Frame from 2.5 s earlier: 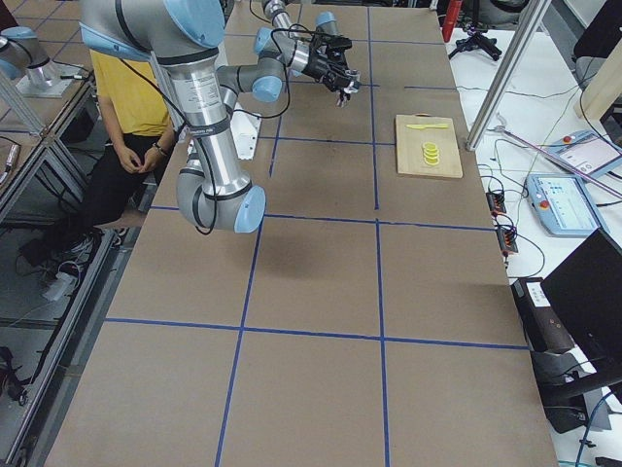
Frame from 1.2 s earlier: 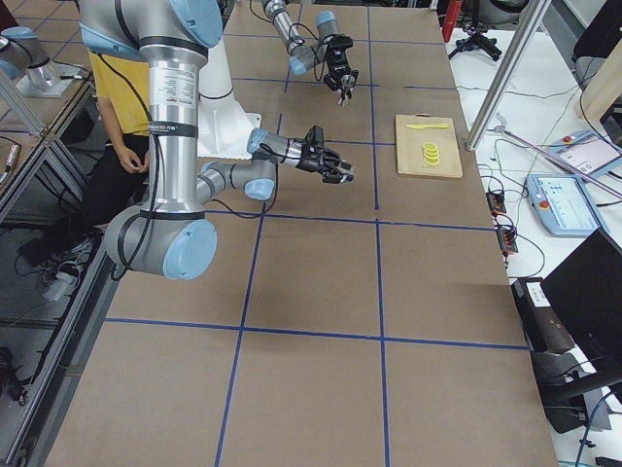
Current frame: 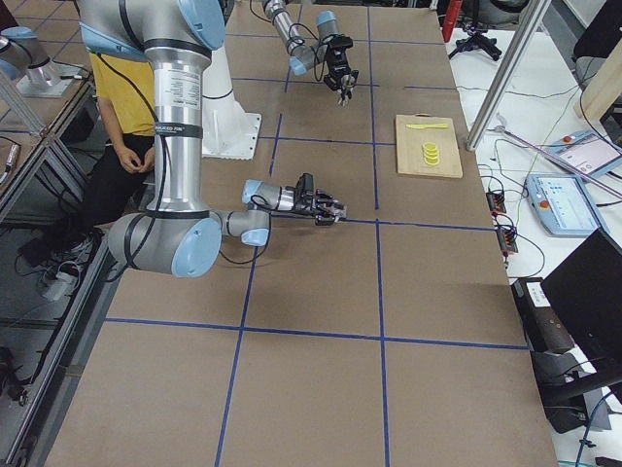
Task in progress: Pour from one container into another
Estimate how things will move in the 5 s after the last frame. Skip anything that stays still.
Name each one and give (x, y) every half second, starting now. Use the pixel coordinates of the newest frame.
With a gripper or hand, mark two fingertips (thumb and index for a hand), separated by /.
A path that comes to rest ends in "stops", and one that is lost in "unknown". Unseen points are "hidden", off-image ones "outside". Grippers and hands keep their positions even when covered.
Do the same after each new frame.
robot's right gripper: (343, 209)/(344, 219) (341, 210)/(342, 220) (340, 210)/(342, 220) (340, 210)/(341, 220) (340, 209)/(341, 222) (339, 208)/(341, 222) (338, 196)/(341, 214) (344, 179)/(349, 198) (371, 195)/(377, 214) (390, 225)/(397, 248) (388, 262)/(401, 290)

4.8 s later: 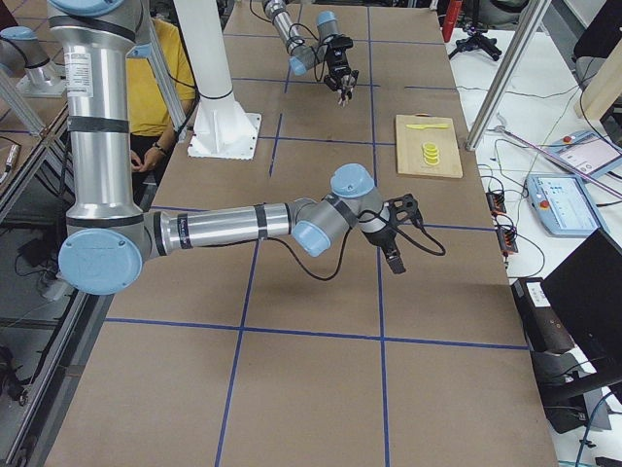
steel jigger: (344, 91) (344, 91) (348, 82) (353, 72) (359, 61) (366, 45) (370, 45) (367, 51) (364, 57) (359, 55) (354, 53)
hand on the left: (142, 163)/(137, 171) (142, 163)/(137, 171) (142, 163)/(137, 172) (142, 163)/(137, 172) (142, 163)/(137, 172) (143, 164)/(138, 172) (144, 169)/(139, 177) (142, 177)/(138, 185) (141, 186)/(137, 193) (144, 186)/(140, 194) (148, 186)/(144, 194)
hand on the right: (144, 163)/(139, 171) (144, 163)/(139, 171) (144, 163)/(139, 171) (144, 163)/(139, 171) (144, 163)/(139, 171) (145, 164)/(140, 171) (145, 168)/(142, 177) (143, 176)/(141, 184) (142, 184)/(140, 193) (144, 183)/(144, 192) (147, 182)/(148, 191)
robot's left gripper: (349, 102)/(343, 103) (349, 102)/(344, 103) (349, 102)/(344, 103) (358, 91)/(353, 92) (361, 75)/(356, 76) (368, 56)/(364, 57) (373, 53)/(372, 54) (372, 58)/(372, 60) (365, 66)/(366, 68) (360, 60)/(362, 62) (359, 51)/(360, 53)
robot's right gripper: (392, 249)/(402, 275) (366, 286)/(377, 319) (353, 298)/(362, 332) stops

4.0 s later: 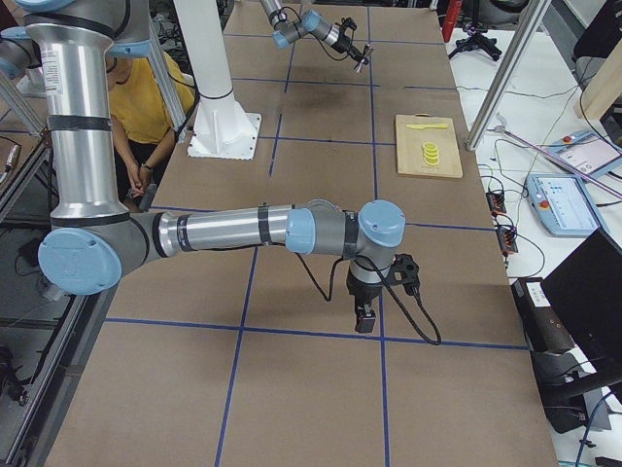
steel jigger: (363, 57) (359, 55) (354, 53) (348, 54) (341, 62) (337, 66) (334, 68) stops
hand on the left: (141, 186)/(137, 194) (144, 186)/(141, 194) (148, 186)/(144, 194) (149, 184)/(145, 192) (144, 177)/(140, 185) stops
robot's left gripper: (365, 67)/(366, 68) (360, 60)/(362, 61) (359, 51)/(360, 53) (351, 59)/(352, 61) (344, 67)/(345, 70) (340, 72)/(340, 75) (338, 75)/(338, 77) (337, 76)/(337, 78) (337, 74)/(337, 79) (334, 70)/(335, 80) (335, 69)/(336, 78)

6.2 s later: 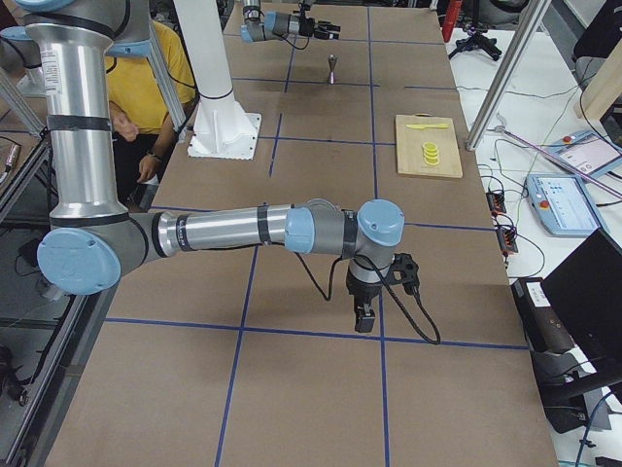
hand on the left: (137, 127)/(134, 137) (131, 105)/(127, 109) (125, 83)/(120, 82) (120, 66)/(114, 60) (120, 66)/(113, 60) (120, 66)/(113, 61) stops
robot's left gripper: (339, 36)/(338, 43) (342, 31)/(337, 38) (345, 33)/(340, 42) (351, 36)/(345, 49) (372, 37)/(364, 53) (397, 15)/(387, 31) outside outside outside/(356, 5) stops
robot's right gripper: (353, 295)/(359, 328) (353, 295)/(359, 328) (353, 295)/(359, 328) (351, 296)/(357, 329) (349, 298)/(355, 332) (346, 301)/(351, 335) (340, 308)/(344, 342) (338, 314)/(341, 348) stops

